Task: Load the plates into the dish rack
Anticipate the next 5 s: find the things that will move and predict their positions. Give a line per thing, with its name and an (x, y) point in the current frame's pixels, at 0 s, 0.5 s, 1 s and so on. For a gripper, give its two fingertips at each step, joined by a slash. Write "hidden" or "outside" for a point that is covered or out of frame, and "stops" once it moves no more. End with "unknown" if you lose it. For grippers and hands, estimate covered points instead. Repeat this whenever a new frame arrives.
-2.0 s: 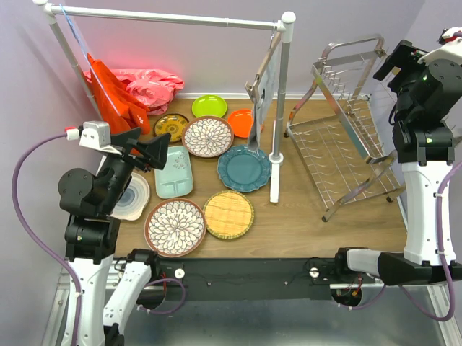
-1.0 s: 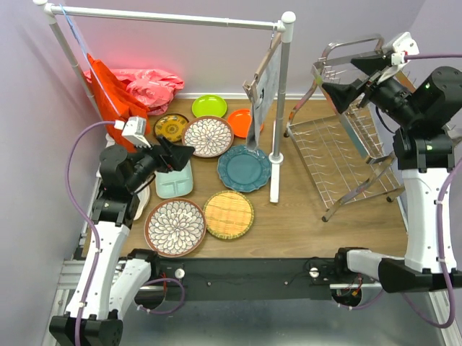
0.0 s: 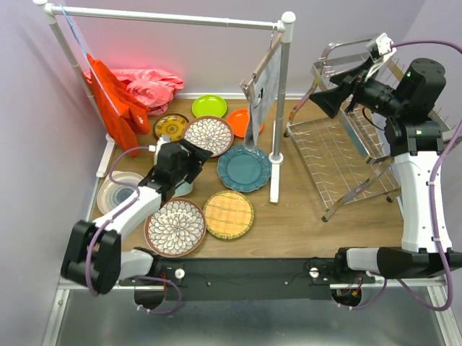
floral patterned plate with brown rim: (208, 136) (208, 136) (208, 136) (208, 136) (207, 135) (207, 133) (209, 138) (214, 150) (219, 162) (228, 166) (244, 157)
robot's left gripper: (201, 167)/(211, 152) (205, 166)/(211, 150) (209, 162)/(213, 149) (209, 159)/(212, 147) (208, 154)/(209, 152) (206, 151)/(206, 150) (200, 150)/(200, 149) (192, 165)/(192, 164) (198, 181)/(199, 181) (204, 168)/(204, 168) (226, 159)/(227, 159)
robot's right gripper: (311, 95)/(330, 79) (316, 89)/(338, 76) (317, 89)/(340, 77) (318, 88)/(341, 76) (319, 87)/(342, 76) (319, 87)/(343, 75) (320, 87)/(344, 74) (312, 103)/(331, 86) (306, 123)/(316, 104) (304, 124)/(312, 107) (305, 123)/(313, 107)

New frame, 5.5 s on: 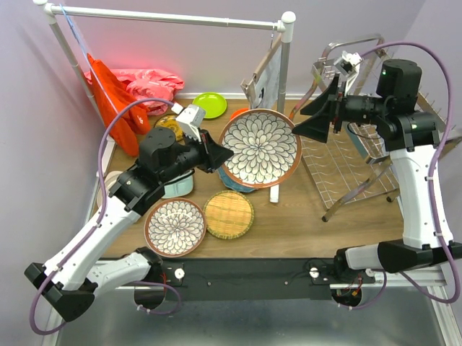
floral patterned plate with brown rim: (261, 149) (258, 141) (261, 141) (263, 140) (266, 140) (289, 123) (336, 80) (358, 47) (363, 32) (368, 29) (362, 35)
robot's left gripper: (232, 150)/(232, 151) (232, 147)/(232, 147) (234, 147)/(235, 147) (236, 146)/(236, 147) (236, 143)/(245, 146) (217, 125)/(232, 137) (209, 120)/(226, 133) (208, 121)/(227, 134) (207, 123)/(228, 138) (204, 118)/(227, 136) (211, 111)/(232, 136)
robot's right gripper: (293, 129)/(300, 112) (280, 129)/(291, 113) (276, 127)/(285, 116) (279, 122)/(280, 120) (282, 120)/(284, 118) (305, 110)/(307, 108) (373, 66)/(376, 64) (391, 33)/(395, 31) (385, 15)/(388, 12) (388, 17)/(390, 15) (377, 20)/(379, 18)

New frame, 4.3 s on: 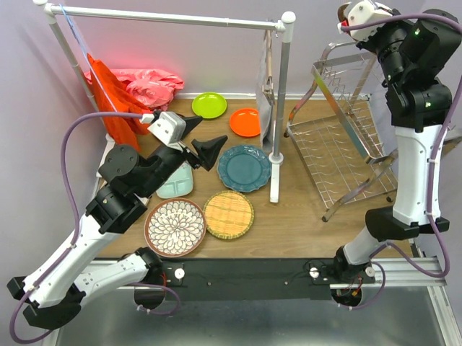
floral patterned plate with brown rim: (370, 26) (365, 32) (358, 39) (349, 49) (337, 71) (326, 88) (303, 97) (280, 106) (251, 106) (229, 86) (220, 72)
robot's left gripper: (204, 118)/(227, 136) (208, 115)/(230, 138) (223, 88)/(246, 119) (254, 44)/(277, 81) (271, 38)/(291, 76) (283, 61)/(296, 85) (287, 82)/(287, 82) (260, 103)/(260, 104) (215, 110)/(217, 111) (195, 87)/(196, 88) (183, 73)/(185, 74)
robot's right gripper: (391, 12)/(393, 10) (380, 21)/(382, 18) (380, 18)/(383, 15) (376, 35)/(378, 32) (372, 52)/(375, 49) (356, 71)/(359, 68) (346, 73)/(348, 70) (326, 95)/(353, 54) (319, 92)/(339, 56) (305, 88)/(308, 76) (291, 75)/(289, 82)

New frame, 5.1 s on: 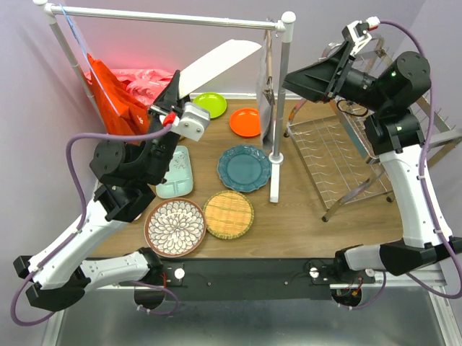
floral patterned plate with brown rim: (218, 70) (229, 66) (236, 59) (236, 55) (237, 51) (242, 50) (250, 53) (248, 41) (281, 16) (331, 0) (379, 6)
robot's left gripper: (182, 72)/(184, 73) (189, 64)/(191, 65) (208, 56)/(210, 57) (206, 51)/(207, 52) (210, 49)/(211, 50) (212, 49)/(213, 50) (208, 46)/(221, 56) (198, 46)/(221, 61) (154, 50)/(187, 61) (156, 70)/(187, 80) (140, 86)/(172, 94)
robot's right gripper: (286, 76)/(283, 83) (287, 50)/(278, 64) (271, 36)/(261, 59) (273, 26)/(262, 48) (264, 34)/(261, 41) (269, 34)/(269, 34) (269, 37)/(269, 37) (268, 30)/(268, 30) outside outside outside

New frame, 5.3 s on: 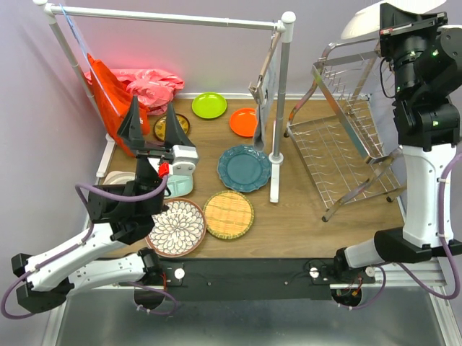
floral patterned plate with brown rim: (394, 15) (396, 27) (385, 36) (375, 44) (370, 48) (368, 51) (369, 50) (371, 50) stops
robot's left gripper: (139, 96)/(171, 103) (136, 108)/(167, 113) (142, 113)/(172, 119) (145, 113)/(175, 119) (147, 113)/(176, 119) (148, 114)/(177, 120) (149, 114)/(178, 120) (150, 115)/(179, 121) (152, 115)/(180, 121) (152, 114)/(181, 120) (156, 114)/(184, 121)
robot's right gripper: (386, 7)/(386, 7) (390, 16)/(390, 16) (376, 27)/(376, 27) (369, 33)/(369, 33) (366, 36)/(366, 36) (363, 40)/(363, 40) (364, 40)/(364, 40) (365, 38)/(365, 38) (365, 37)/(365, 37) (365, 37)/(365, 37) (370, 34)/(370, 34)

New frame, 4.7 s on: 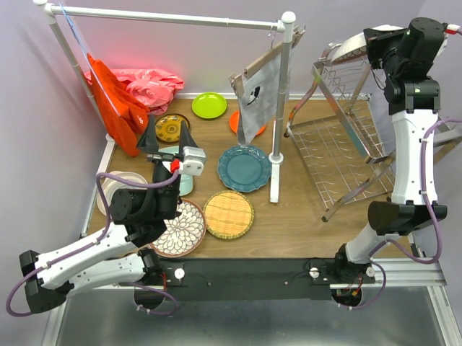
floral patterned plate with brown rim: (372, 45) (374, 49) (375, 49) (376, 48) (376, 48) (375, 49) (375, 53) (376, 55) (374, 55) stops
robot's left gripper: (155, 114)/(183, 121) (160, 114)/(187, 121) (159, 113)/(187, 120) (162, 113)/(189, 120) (162, 113)/(190, 120) (164, 113)/(191, 120) stops
robot's right gripper: (368, 33)/(368, 33) (370, 36)/(370, 36) (371, 36)/(371, 36) (372, 36)/(372, 36) (373, 36)/(373, 36) (371, 38)/(371, 38) (373, 42)/(373, 42) (373, 44)/(373, 44) (372, 42)/(372, 42) stops

